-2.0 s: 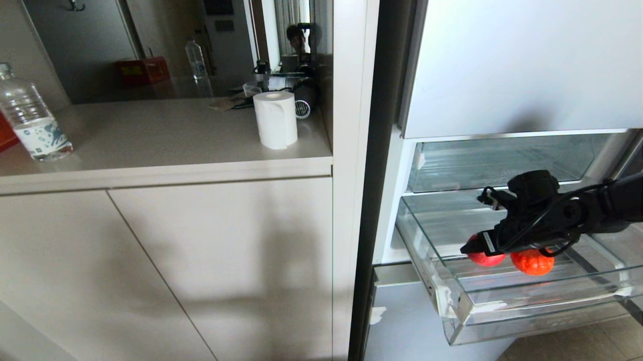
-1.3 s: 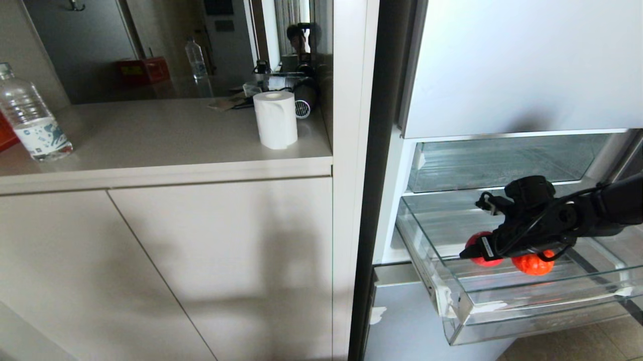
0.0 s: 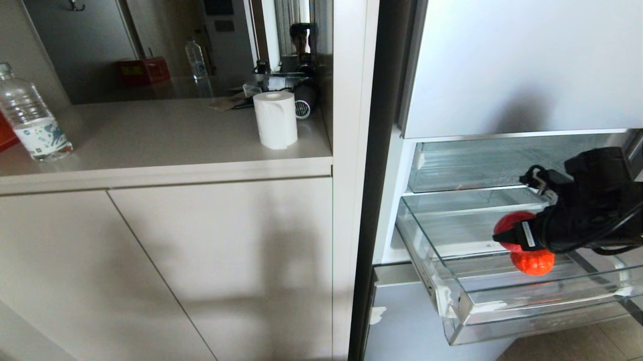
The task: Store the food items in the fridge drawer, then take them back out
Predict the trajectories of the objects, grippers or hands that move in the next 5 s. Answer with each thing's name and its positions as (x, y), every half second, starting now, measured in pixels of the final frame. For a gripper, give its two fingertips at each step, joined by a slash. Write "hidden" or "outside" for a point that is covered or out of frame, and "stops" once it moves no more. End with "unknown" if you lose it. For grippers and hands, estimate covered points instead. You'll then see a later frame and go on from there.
red apple: (516, 232) (594, 234) hidden hidden hidden hidden hidden hidden hidden hidden hidden
right gripper: (492, 238)/(516, 222) (561, 238)/(590, 222) outside outside outside outside outside outside outside outside outside

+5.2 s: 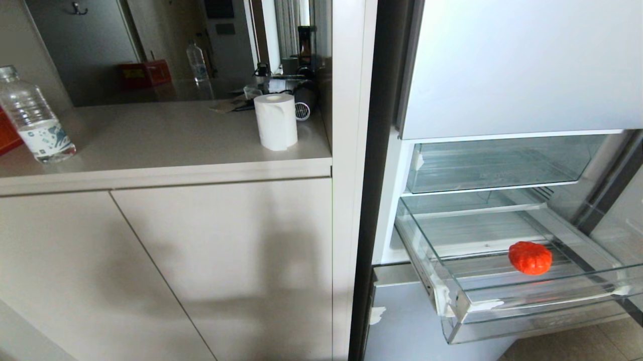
right gripper: outside outside outside outside outside outside outside (579, 214)/(608, 197) (531, 232)/(562, 214) (511, 241)/(540, 223) (504, 252)/(532, 234)

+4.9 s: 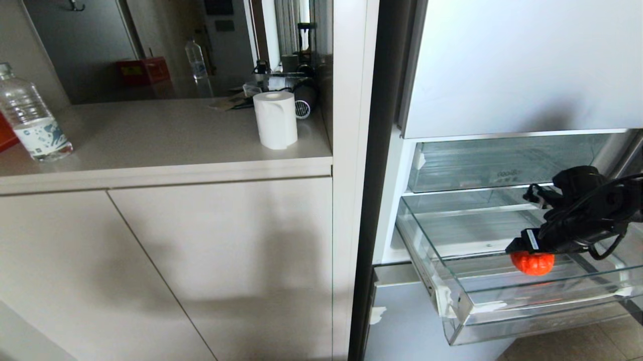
small orange pumpkin: (532, 259) (532, 259) (545, 242) (559, 224) (573, 206) hidden hidden hidden hidden hidden hidden
right gripper: (504, 251)/(532, 233) (503, 257)/(531, 239) (515, 242)/(543, 226) (529, 226)/(556, 211) (542, 210)/(570, 197) outside outside outside outside outside outside

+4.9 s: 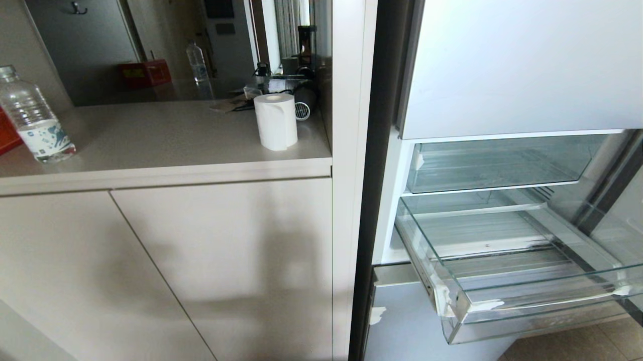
right gripper: outside outside outside outside outside outside outside outside (602, 315)/(607, 312) (543, 347)/(549, 344) (477, 330)/(484, 327)

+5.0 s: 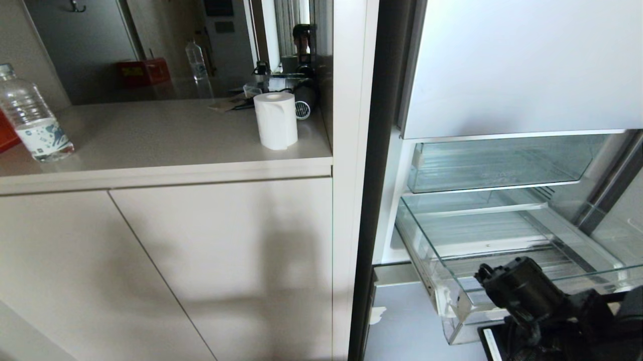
clear plastic fridge drawer: (518, 265) (504, 246) (490, 227) (478, 213) (478, 213) (478, 213) (478, 213) (478, 213) (412, 203) (328, 200) (292, 201)
gray fridge door: (617, 237) (617, 237) (617, 237) (617, 237) (617, 237) (617, 237) (617, 237) (617, 237) (587, 224) (539, 207) (512, 199)
right gripper: (477, 330)/(484, 327) (453, 292)/(459, 289) (428, 255)/(435, 252) (412, 224)/(418, 221) (468, 239)/(474, 236) (562, 270)/(568, 266) outside outside outside outside outside

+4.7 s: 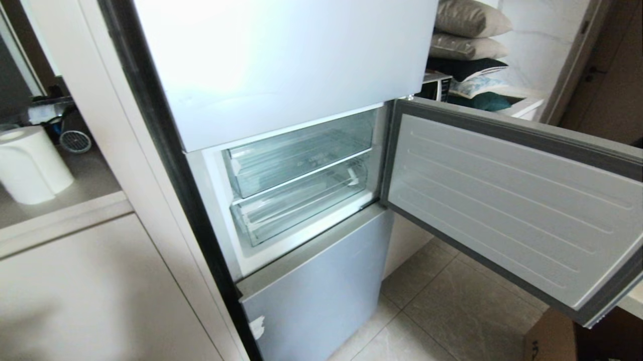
clear plastic fridge drawer: (300, 201) (287, 201) stops
gray fridge door: (520, 201) (507, 199) (506, 199) (506, 199) (506, 199) (507, 200) (508, 202) (508, 206) (507, 216) (503, 224) (499, 229)

